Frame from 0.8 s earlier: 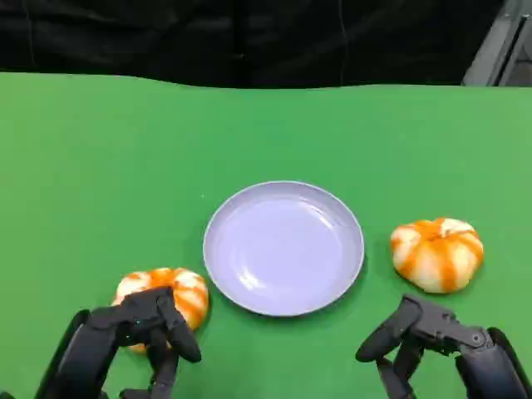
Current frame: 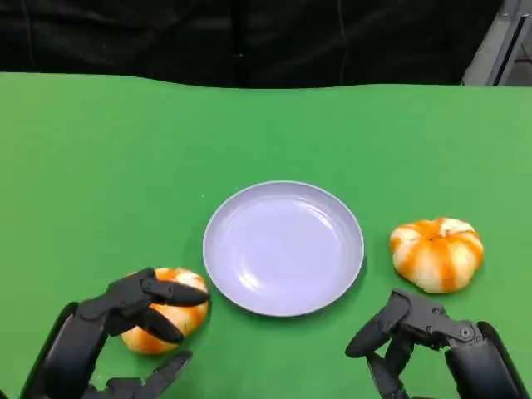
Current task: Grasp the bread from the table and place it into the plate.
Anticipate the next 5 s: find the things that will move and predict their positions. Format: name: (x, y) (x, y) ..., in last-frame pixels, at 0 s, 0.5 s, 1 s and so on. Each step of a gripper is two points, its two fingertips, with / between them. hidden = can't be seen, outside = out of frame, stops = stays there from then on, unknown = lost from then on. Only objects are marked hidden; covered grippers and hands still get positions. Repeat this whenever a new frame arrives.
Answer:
orange-striped bread bun: (160, 310) (160, 310) (160, 310) (160, 310) (160, 310) (158, 308) (167, 287) (211, 258) (263, 228) (271, 234) (269, 244)
left gripper: (190, 354)/(207, 297) (185, 351)/(200, 279) (181, 348)/(193, 262) (176, 349)/(189, 254) (160, 353)/(181, 276) (153, 342)/(175, 284) (172, 315)/(187, 267) (214, 288)/(230, 241) (262, 261)/(282, 213) (261, 266)/(288, 220) (248, 274)/(285, 229)
right gripper: (370, 354)/(347, 353) (367, 355)/(344, 354) (363, 356)/(342, 354) (361, 357)/(339, 355) (362, 356)/(339, 355) (362, 356)/(340, 355) (362, 356)/(340, 355) (366, 357)/(344, 356) (371, 359)/(348, 358) (372, 364)/(349, 363) (371, 368)/(347, 367)

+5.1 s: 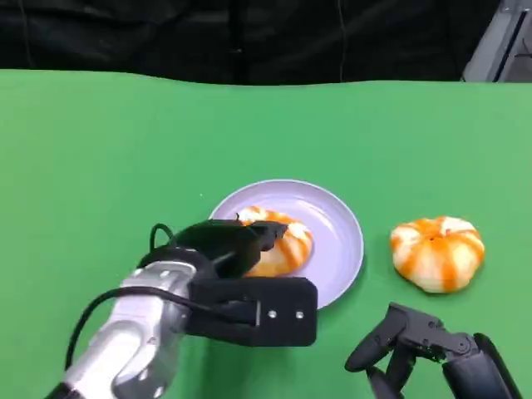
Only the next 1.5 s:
left gripper: (246, 275)/(285, 229) (219, 297)/(246, 255) (167, 328)/(200, 321) (152, 342)/(175, 344)
right gripper: (370, 368)/(347, 367) (368, 365)/(344, 364) (371, 363)/(347, 361) (380, 362)/(357, 361)

